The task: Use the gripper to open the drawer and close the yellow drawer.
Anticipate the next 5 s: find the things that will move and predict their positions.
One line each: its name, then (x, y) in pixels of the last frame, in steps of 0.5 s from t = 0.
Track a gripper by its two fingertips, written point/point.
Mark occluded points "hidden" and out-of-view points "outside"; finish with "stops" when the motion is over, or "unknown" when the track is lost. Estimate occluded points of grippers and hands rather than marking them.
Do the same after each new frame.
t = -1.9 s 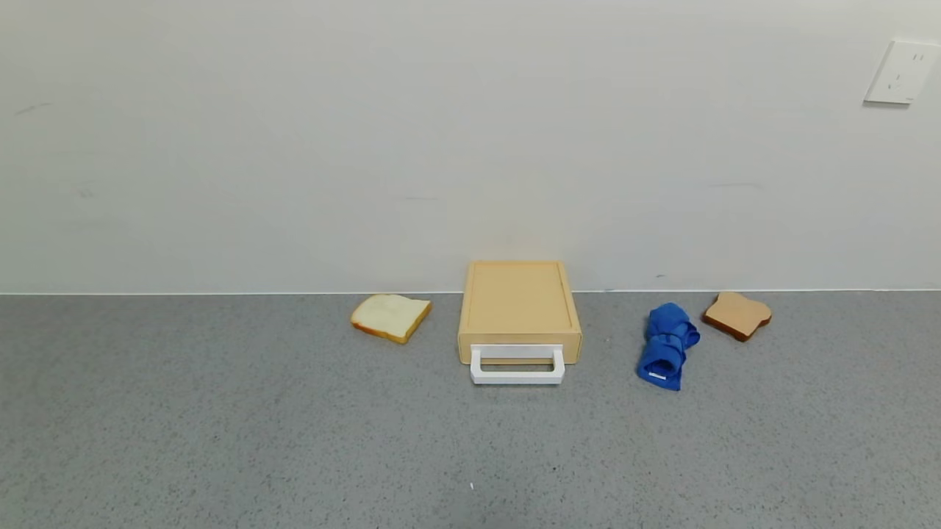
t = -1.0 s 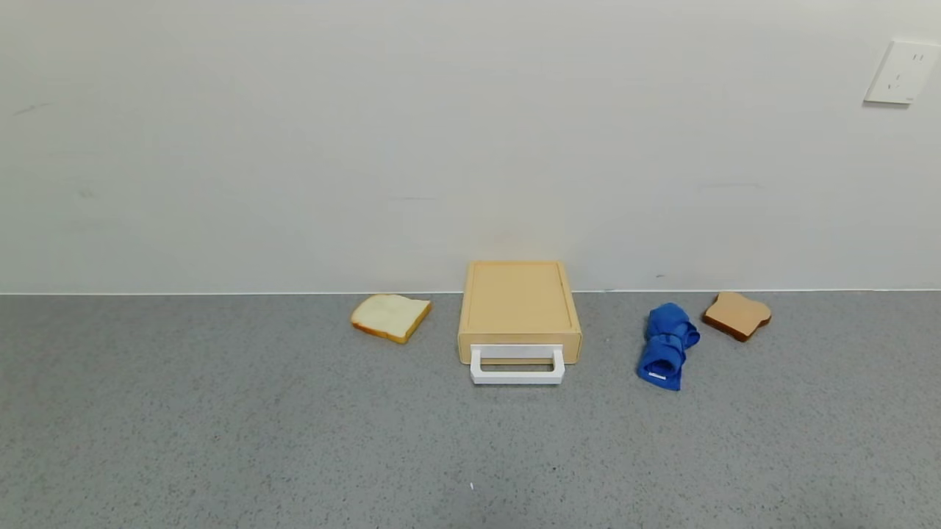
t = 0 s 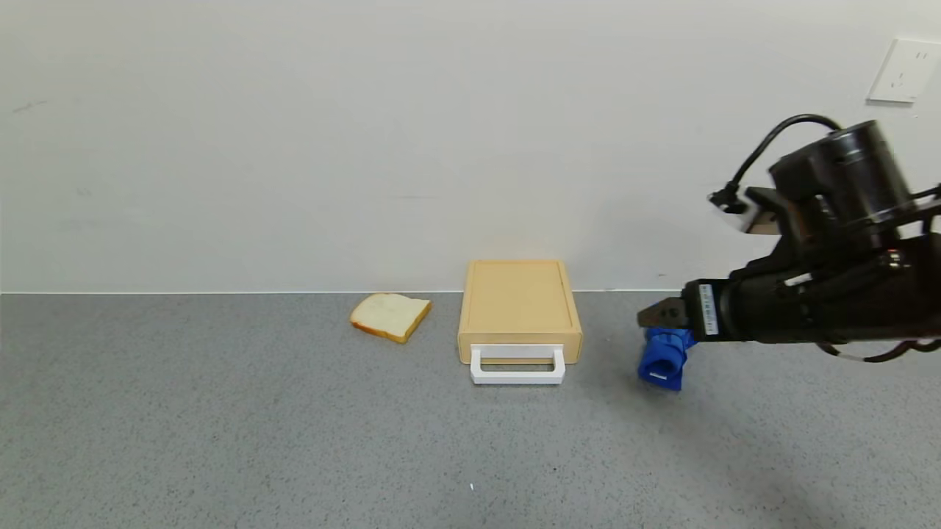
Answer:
yellow drawer with white handle: (519, 322) (519, 322) (519, 322) (519, 322) (519, 322) (519, 322) (519, 322) (520, 324) (521, 332) (522, 342) (524, 357)
robot's right gripper: (639, 322)/(715, 320) (541, 366)/(606, 344) (502, 396)/(540, 350) (478, 392)/(509, 348) (462, 397)/(492, 356) (460, 400)/(489, 360) (461, 405)/(490, 365) (462, 417)/(491, 377) (466, 435)/(495, 394) (470, 460)/(499, 414) (475, 490)/(505, 438)

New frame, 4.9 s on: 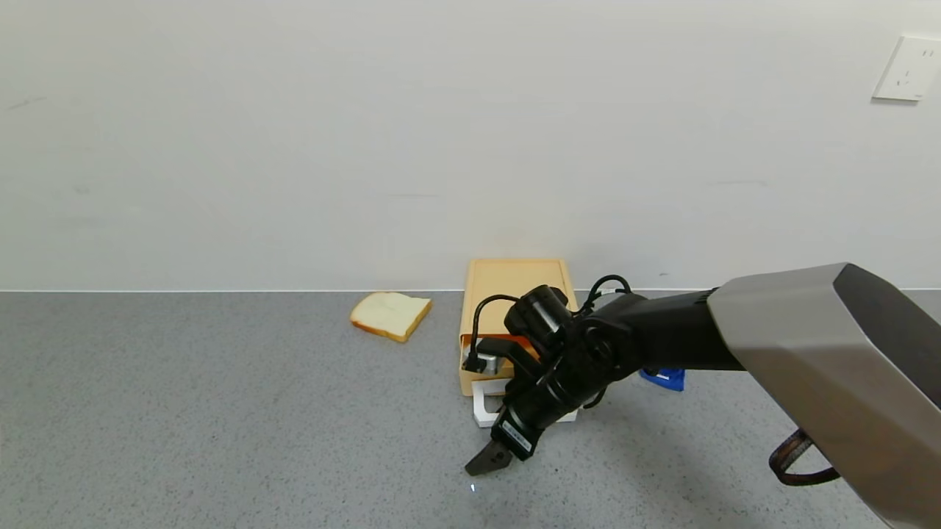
yellow drawer with white handle: (523, 353) (525, 371) (525, 380) (525, 389) (526, 392) (526, 398) stops
robot's right gripper: (474, 482)/(503, 432) (471, 511)/(505, 457) (465, 513)/(504, 462) (451, 509)/(498, 462) (448, 516)/(496, 467) (450, 528)/(500, 479) outside/(498, 481) (446, 518)/(498, 468) (442, 491)/(499, 441) (490, 439)/(547, 391) (588, 384)/(640, 351)

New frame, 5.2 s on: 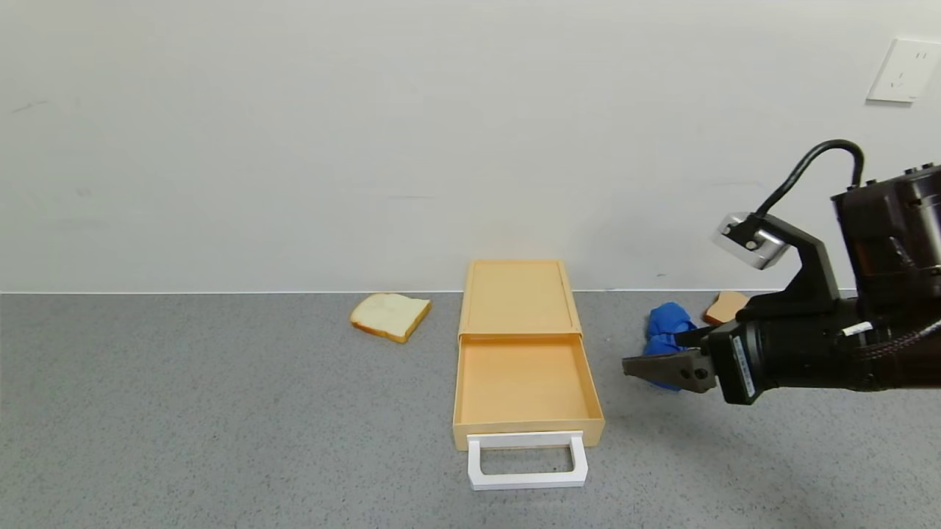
robot's right gripper: (627, 369)/(679, 343) (685, 362)/(739, 342) (695, 359)/(749, 340) (692, 363)/(745, 343) (671, 386)/(730, 364) (607, 425)/(676, 401) (548, 461)/(621, 430) (481, 473)/(557, 436) (451, 472)/(531, 446) (447, 467)/(526, 452) (452, 460)/(528, 449)

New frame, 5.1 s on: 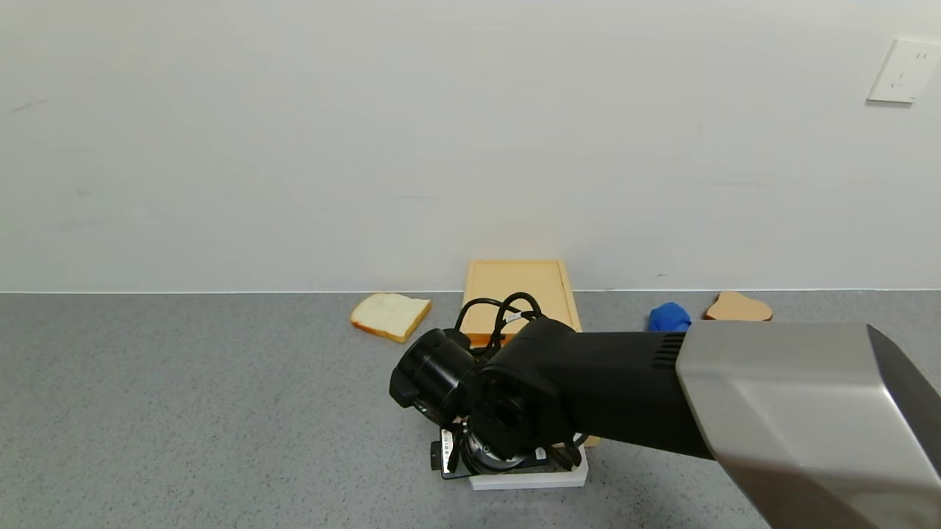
yellow drawer with white handle: (526, 401) (526, 401) (526, 401) (526, 401) (526, 396) (523, 380) (522, 368) (521, 355) (520, 338) (520, 331) (520, 327)
robot's right gripper: (453, 461)/(528, 450) (459, 459)/(532, 448) (466, 453)/(538, 445) (470, 449)/(541, 442) (472, 436)/(541, 432) (470, 423)/(538, 420) (469, 408)/(535, 407) (465, 394)/(529, 392) (466, 374)/(527, 374) (467, 362)/(526, 362) (464, 356)/(522, 355)

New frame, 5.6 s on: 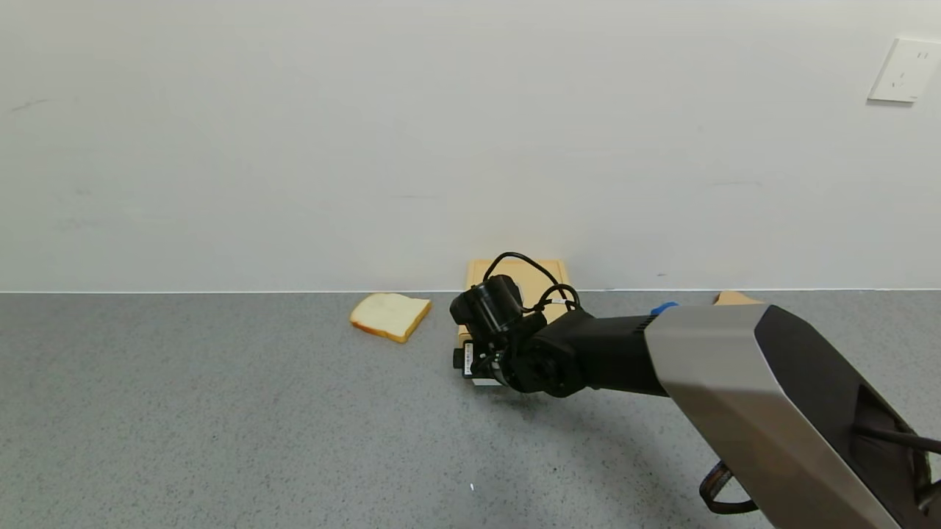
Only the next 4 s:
robot's right gripper: (464, 356)/(522, 356) (459, 353)/(521, 350) (476, 306)/(549, 300) (565, 293)/(643, 285) (684, 307)/(762, 294) (877, 388)/outside outside outside outside

